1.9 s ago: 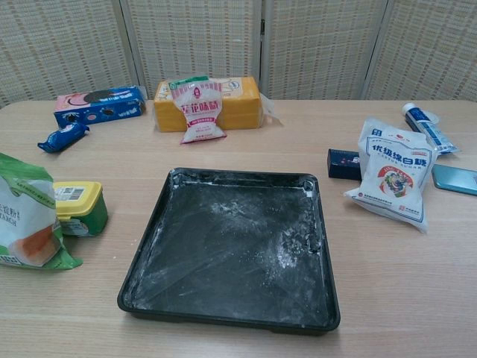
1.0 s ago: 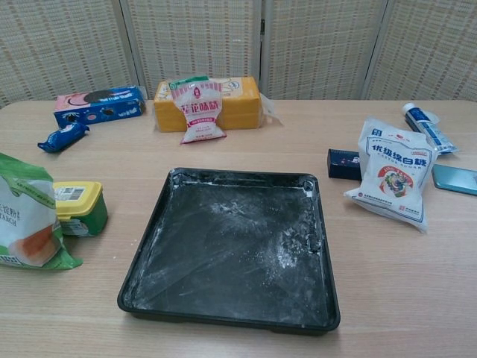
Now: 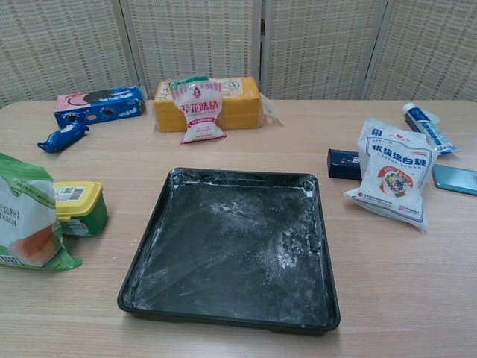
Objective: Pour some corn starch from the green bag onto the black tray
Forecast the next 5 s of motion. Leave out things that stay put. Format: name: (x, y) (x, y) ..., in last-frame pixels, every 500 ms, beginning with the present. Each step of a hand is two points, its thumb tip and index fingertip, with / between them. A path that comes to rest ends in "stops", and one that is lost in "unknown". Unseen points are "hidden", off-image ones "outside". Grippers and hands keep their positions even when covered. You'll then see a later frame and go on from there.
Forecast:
green and white corn starch bag: (16, 213) (16, 213) (16, 213) (26, 212) (40, 210) (48, 211) stops
left robot hand: outside outside outside (4, 227)/(0, 181) (16, 223)/(16, 171) (25, 211)/(17, 159) outside outside outside (16, 277)/(0, 201) (23, 280)/(5, 203)

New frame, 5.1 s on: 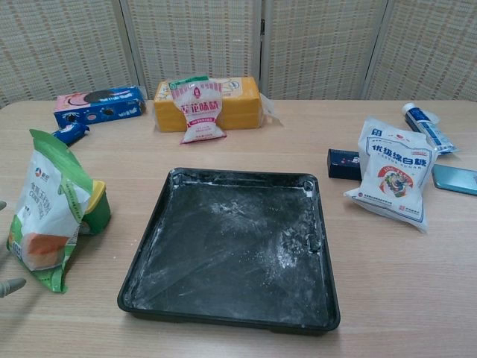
green and white corn starch bag: (50, 211) (53, 213) (55, 218) (56, 221) (53, 228) (41, 224) (42, 203) (90, 181) (165, 186) (187, 183) (199, 200)
left robot hand: (25, 281)/(6, 204) (47, 274)/(28, 201) (53, 277)/(35, 203) (54, 277)/(33, 208) (54, 277)/(36, 225) (44, 273)/(24, 225) (41, 254)/(23, 202) (73, 230)/(69, 173) (130, 230)/(137, 173) (148, 216)/(157, 161) (154, 225)/(172, 173)

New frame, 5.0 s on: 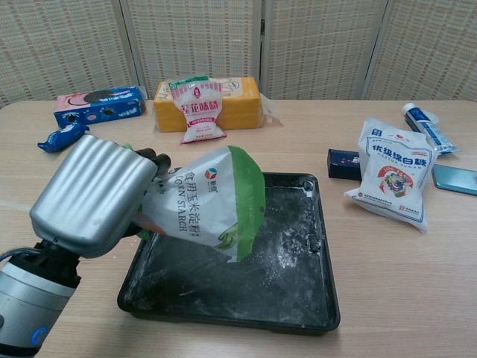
green and white corn starch bag: (199, 200) (199, 197) (200, 200) (197, 195) (185, 181) (127, 166) (51, 166) (37, 206) (36, 212) (32, 216) (43, 218)
left robot hand: (154, 225)/(172, 173) (153, 220)/(172, 169) (150, 217)/(173, 170) (148, 214)/(169, 165) (142, 213)/(154, 156) (104, 217)/(98, 159) (51, 217)/(28, 169) (38, 252)/(15, 205) (42, 256)/(21, 208) (44, 259)/(22, 193) (42, 262)/(34, 180)

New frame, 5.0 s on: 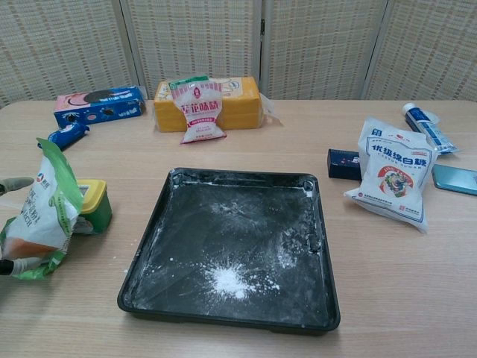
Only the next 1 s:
robot's left hand: (39, 223) outside outside

